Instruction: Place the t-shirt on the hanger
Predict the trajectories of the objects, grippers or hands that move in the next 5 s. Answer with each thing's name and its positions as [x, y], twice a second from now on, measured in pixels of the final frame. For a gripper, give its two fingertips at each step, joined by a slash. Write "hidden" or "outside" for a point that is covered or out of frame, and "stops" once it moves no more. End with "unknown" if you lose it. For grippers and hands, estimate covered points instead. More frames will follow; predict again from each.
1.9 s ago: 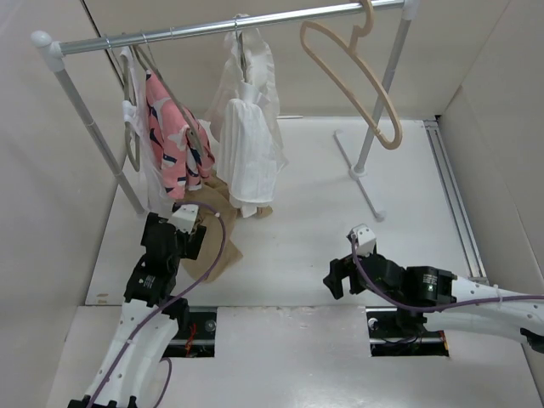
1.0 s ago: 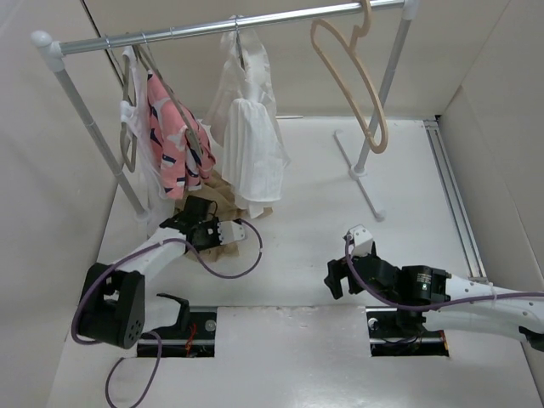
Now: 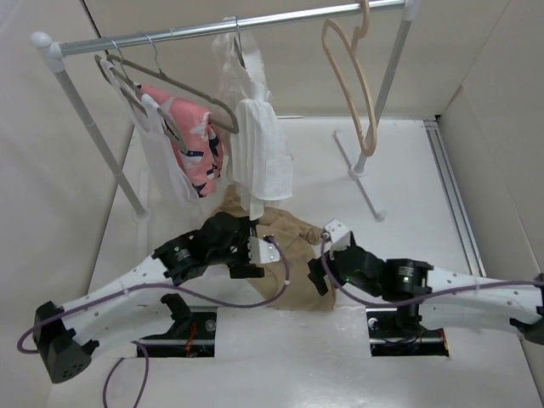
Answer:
tan t-shirt: [275, 252] [275, 242] [276, 227] [274, 218] [279, 217] [295, 244] [296, 259] stops
robot's left gripper: [251, 229]/[255, 261] [225, 230]/[238, 256] [233, 232]/[240, 260] [247, 233]/[247, 260] [256, 243]/[256, 243] [294, 284]/[294, 285] [285, 272]/[274, 305] [275, 241]/[283, 275] [267, 233]/[282, 265] stops
robot's right gripper: [309, 273]/[332, 254] [306, 277]/[306, 277] [335, 216]/[335, 216] [294, 196]/[309, 181] [312, 206]/[334, 191] [313, 213]/[325, 206] [288, 207]/[304, 193] [304, 245]/[322, 224] [322, 274]/[333, 239] [356, 133]/[401, 109] [354, 86]/[394, 70]

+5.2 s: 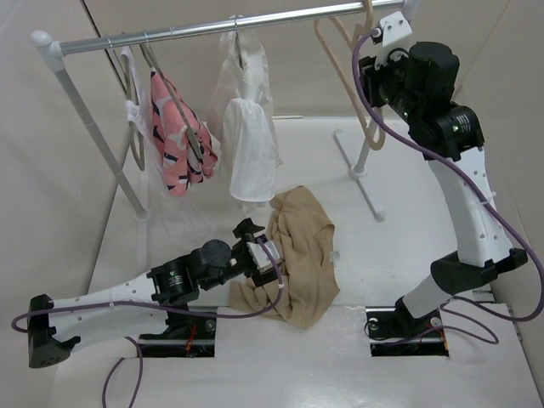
beige plastic hanger: [351, 72] [343, 66] [351, 117] [370, 210] [388, 233] [390, 234] [388, 241] [372, 270] [374, 267] [375, 257] [371, 247]
robot's left gripper: [265, 229]/[280, 260] [263, 229]/[279, 260] [275, 242]/[282, 269] [322, 240]/[326, 266] [313, 214]/[322, 232] [319, 217]/[324, 226] [322, 217]/[322, 217] [316, 196]/[316, 196] [319, 198]/[319, 198] [325, 196]/[325, 196] [333, 196]/[333, 196]
robot's right gripper: [359, 78]/[372, 71] [356, 76]/[358, 75] [364, 116]/[365, 115] [385, 226]/[386, 226] [395, 235]/[396, 234] [400, 238]/[402, 238] [396, 241]/[397, 241] [380, 276]/[381, 276] [390, 266]/[391, 265] [383, 261]/[385, 260] [375, 251]/[377, 250]

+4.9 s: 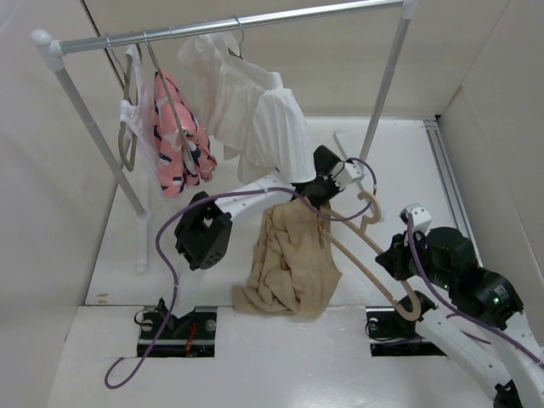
tan t-shirt: [292, 259] [299, 252] [306, 231] [307, 213] [301, 215] [298, 222] [299, 231] [298, 237] [298, 238] [299, 233] [296, 228]
beige plastic hanger: [371, 253] [370, 232] [358, 203] [341, 187] [335, 193] [332, 202] [332, 209] [332, 216] [331, 217] [327, 193] [308, 182]
robot's left gripper: [326, 203]/[326, 203] [339, 179]/[339, 179] [342, 172]/[342, 172] [332, 182]/[335, 195] [312, 163]/[316, 197] [314, 169]/[313, 195] [308, 163]/[305, 190] [306, 195]/[306, 195] [311, 195]/[309, 199] [305, 189]/[305, 190] [292, 181]/[293, 181]
robot's right gripper: [376, 254]/[378, 254] [376, 231]/[377, 230] [379, 204]/[381, 204] [362, 197]/[364, 196] [354, 206]/[355, 205] [348, 211]/[349, 209] [344, 215]/[345, 214] [346, 222]/[347, 220] [346, 223]/[347, 221] [353, 208]/[382, 192] [350, 207]/[371, 204]

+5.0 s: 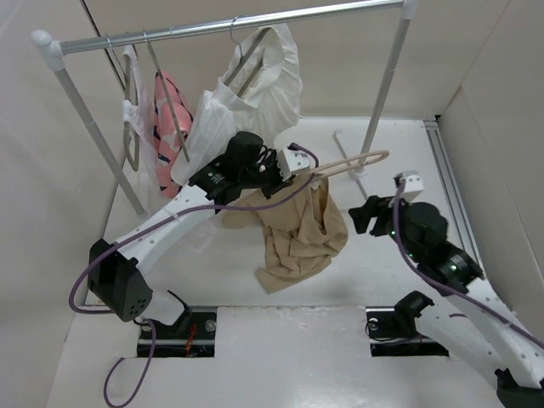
tan t-shirt: [296, 228] [295, 229] [295, 230] [300, 233] [303, 233] [306, 235] [308, 240] [308, 240] [309, 241] [323, 241] [353, 238]
beige plastic hanger: [308, 182] [312, 185] [310, 184] [304, 208] [301, 220] [301, 216] [301, 228] [302, 226] [300, 225] [319, 221] [352, 209]
robot's left gripper: [292, 181]/[293, 181] [295, 188]/[295, 188] [292, 183]/[292, 183] [273, 212]/[273, 212] [268, 219]/[268, 220] [280, 215]/[280, 216] [283, 221]/[283, 222] [285, 218]/[285, 219] [284, 215]/[284, 215] [293, 199]/[293, 199] [278, 165]/[283, 182]
robot's right gripper: [350, 208]/[371, 205] [318, 214]/[337, 214] [327, 234]/[327, 234] [380, 211]/[380, 211] [389, 213]/[389, 213] [350, 205]/[350, 205] [332, 227]/[346, 206] [319, 223]/[327, 204] [320, 222]/[320, 221] [345, 214]/[346, 212] [366, 202]/[367, 200]

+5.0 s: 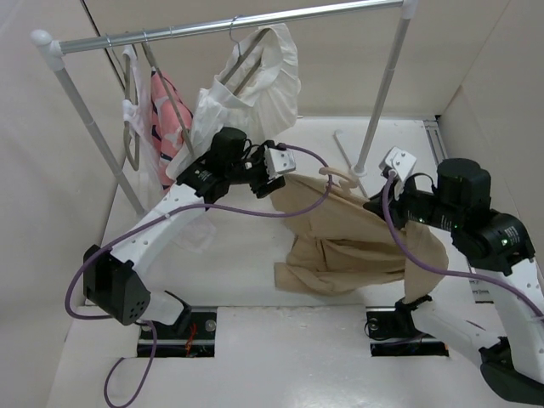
tan t-shirt: [354, 238] [355, 233] [352, 249] [349, 249] [343, 247] [343, 247] [345, 250] [330, 232] [330, 242] stops
beige plastic hanger: [354, 208] [357, 194] [342, 217] [335, 218] [333, 218] [337, 217] [337, 217] [323, 201] [322, 214] stops
robot's left gripper: [278, 165]/[283, 182] [274, 141]/[286, 174] [288, 160]/[290, 197] [297, 202]/[295, 212] [298, 191]/[296, 217] [300, 193]/[300, 204] [303, 201]/[303, 201] [296, 195]/[296, 196] [294, 205]/[294, 205] [293, 202]/[293, 203] [292, 196]/[292, 196]
robot's right gripper: [366, 202]/[367, 200] [363, 187]/[364, 185] [357, 210]/[358, 209] [350, 212]/[351, 210] [350, 209]/[351, 208] [351, 211]/[352, 210] [351, 213]/[357, 202] [382, 199]/[417, 183] [383, 207]/[413, 182] [363, 217]/[377, 192] [353, 213]/[354, 211]

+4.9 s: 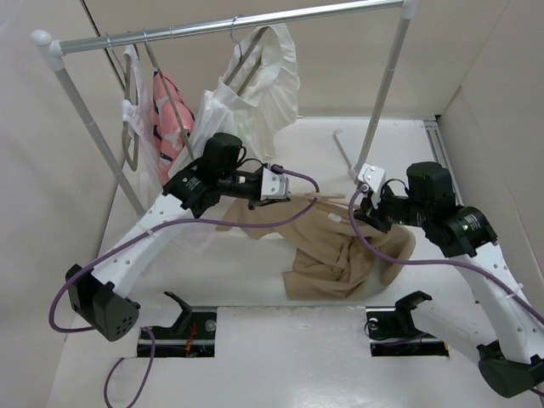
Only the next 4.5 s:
tan t-shirt: [330, 243] [331, 239] [338, 231] [340, 220] [337, 185] [344, 134] [351, 116] [346, 112] [358, 118] [359, 120]
beige plastic hanger: [325, 217] [331, 210] [342, 202] [346, 185] [348, 132] [370, 78] [373, 60] [366, 61] [373, 63] [373, 64]
robot's left gripper: [291, 198]/[291, 199] [291, 184]/[291, 185] [280, 159]/[282, 179] [268, 151]/[276, 179] [268, 155]/[277, 189] [266, 161]/[276, 195] [265, 165]/[276, 198] [264, 171]/[275, 204] [257, 194]/[269, 225] [228, 207]/[249, 231]
robot's right gripper: [353, 211]/[354, 210] [361, 213]/[362, 212] [372, 219]/[373, 217] [369, 217]/[370, 215] [368, 147]/[369, 146] [388, 100]/[390, 99] [384, 76]/[386, 76] [357, 94]/[391, 84] [401, 148]/[443, 140] [384, 240]/[414, 245]

